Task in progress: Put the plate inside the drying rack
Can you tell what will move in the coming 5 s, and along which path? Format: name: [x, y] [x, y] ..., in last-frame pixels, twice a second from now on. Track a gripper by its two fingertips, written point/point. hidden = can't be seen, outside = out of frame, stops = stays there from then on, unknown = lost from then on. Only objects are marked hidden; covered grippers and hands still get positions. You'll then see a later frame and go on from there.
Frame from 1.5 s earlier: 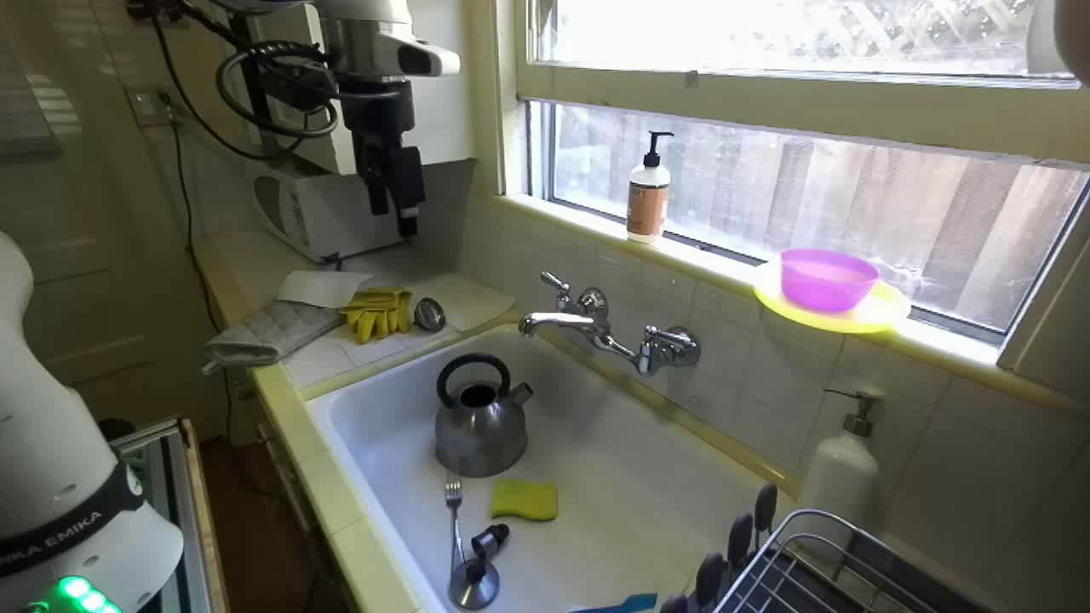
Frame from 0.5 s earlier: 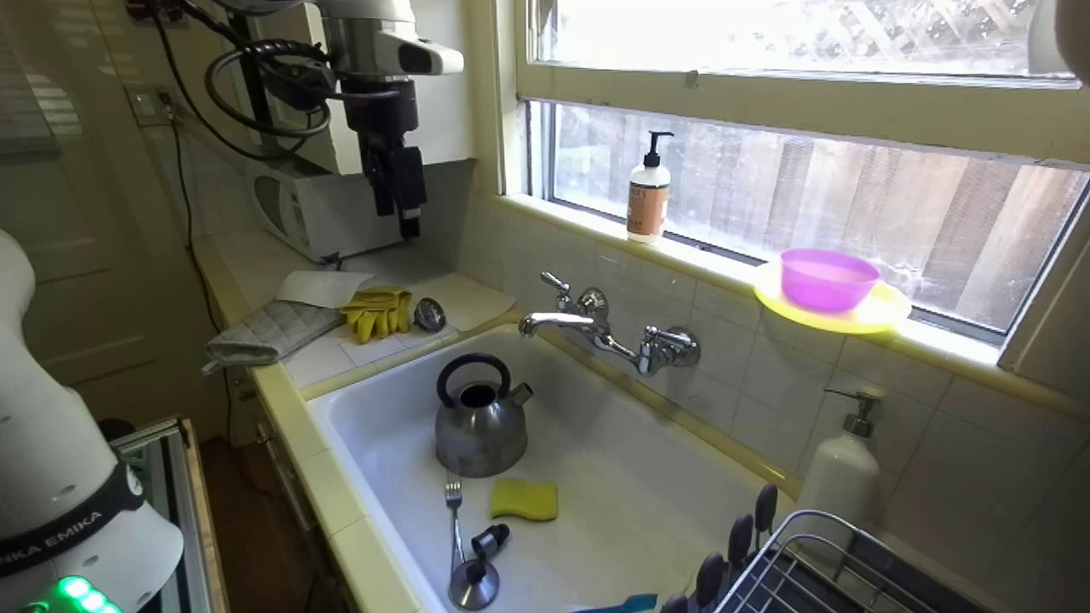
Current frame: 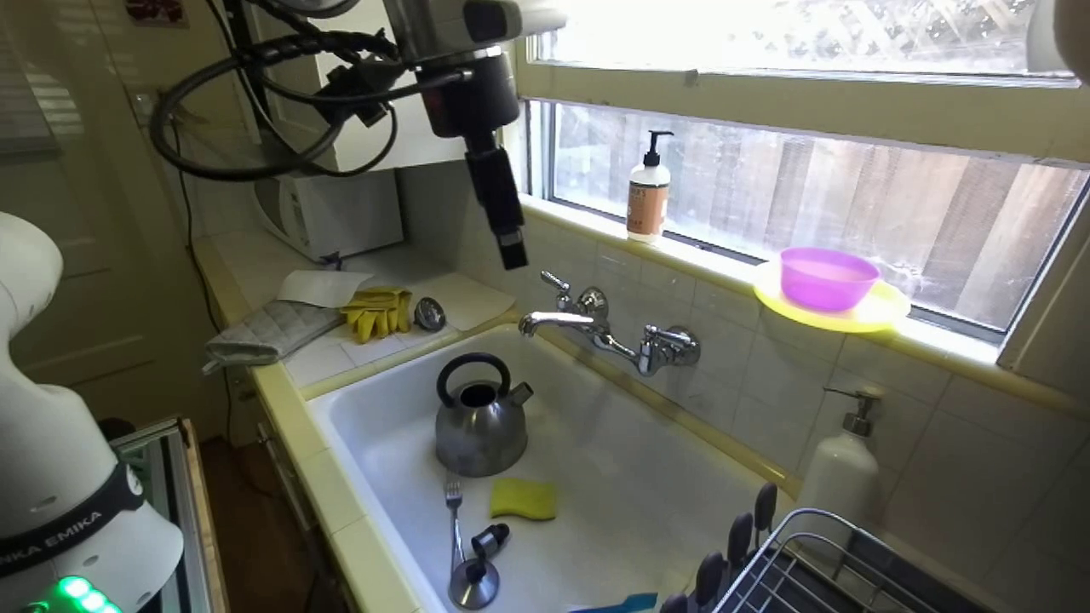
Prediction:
gripper: [520, 268]/[507, 237] [651, 298]/[635, 255] [653, 292]/[638, 251] [726, 322]/[697, 282] [804, 336]/[779, 285] [822, 337]/[802, 285] [836, 340]/[819, 286] [833, 340]/[817, 288] [829, 346]/[813, 297] [827, 339]/[821, 319] [839, 318]/[837, 313]

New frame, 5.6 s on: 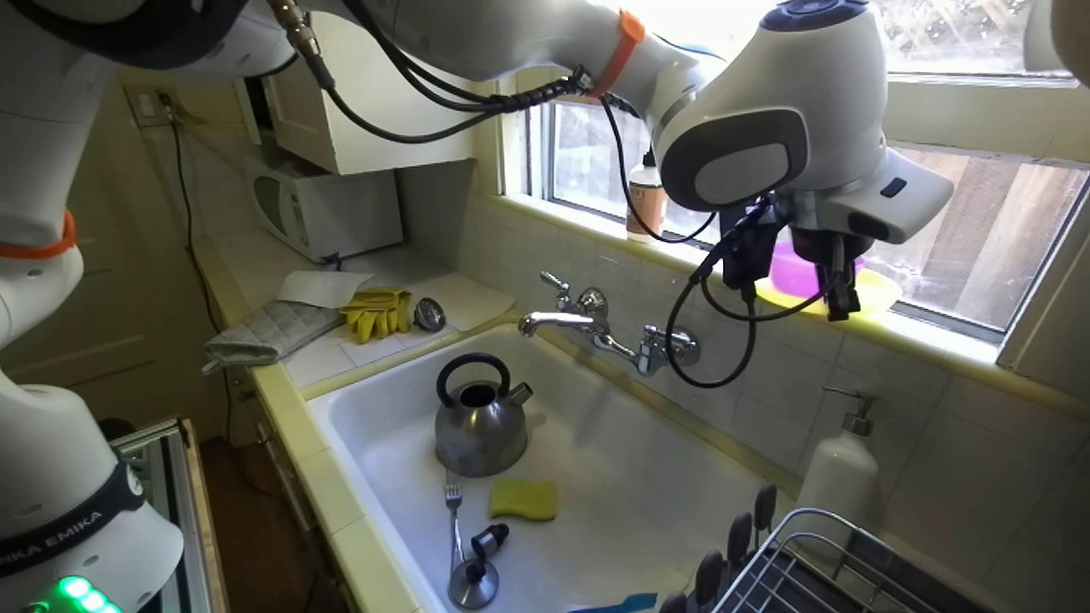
yellow plate: [824, 288] [821, 288] [818, 285] [816, 279] [808, 272] [786, 276] [767, 305] [779, 374] [810, 478] [831, 568] [815, 597]
purple bowl: [814, 269] [811, 270] [807, 268] [803, 262] [795, 253] [773, 255] [758, 282] [774, 340] [800, 423] [824, 507] [839, 578]
gripper: [839, 320]/[838, 316] [836, 319]/[835, 315] [832, 322]/[830, 318] [828, 313]/[827, 309] [818, 306]/[817, 302] [794, 309]/[794, 304] [757, 338]/[757, 333] [752, 408]/[754, 401] [749, 499]/[752, 492] outside/[758, 607] outside

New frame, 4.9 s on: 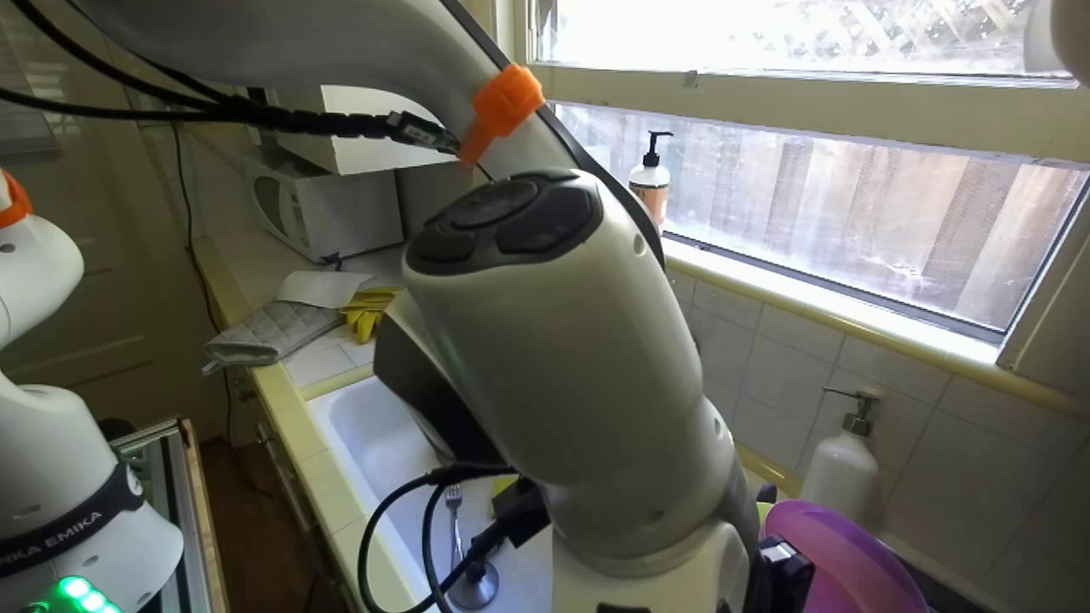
yellow plate: [814, 596] [820, 602] [826, 611] [852, 611] [860, 599] [856, 598] [850, 599] [845, 599] [845, 599] hidden hidden
purple bowl: [838, 577] [847, 582] [865, 611] [896, 611] [901, 598] [897, 595] [892, 595] [871, 593] [851, 584] [846, 581] hidden

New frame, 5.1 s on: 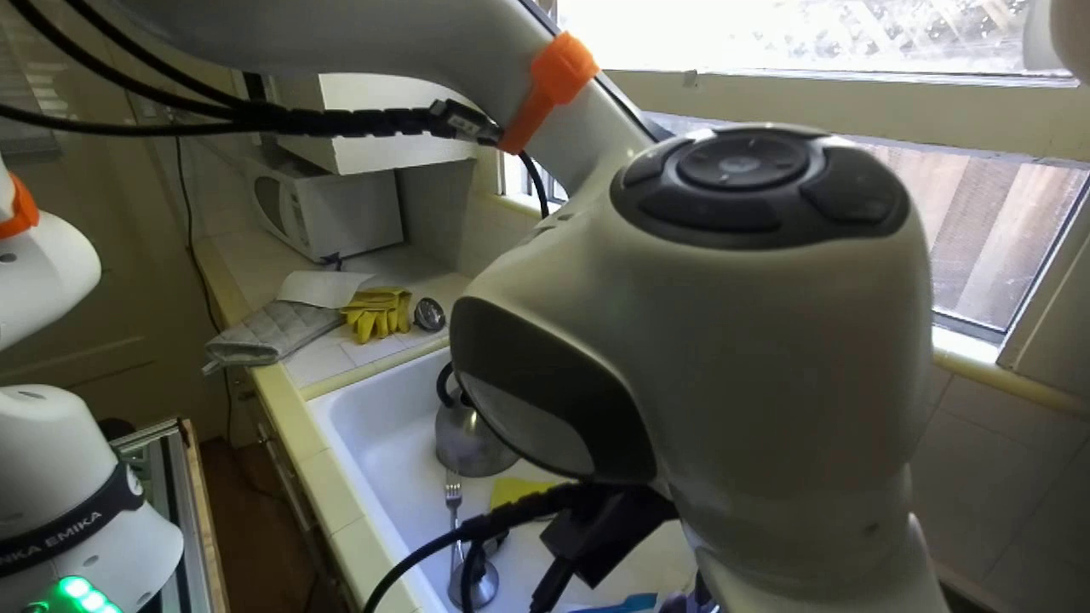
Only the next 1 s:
gripper: outside/[821, 610] outside/[801, 536] [802, 611]/[774, 486]

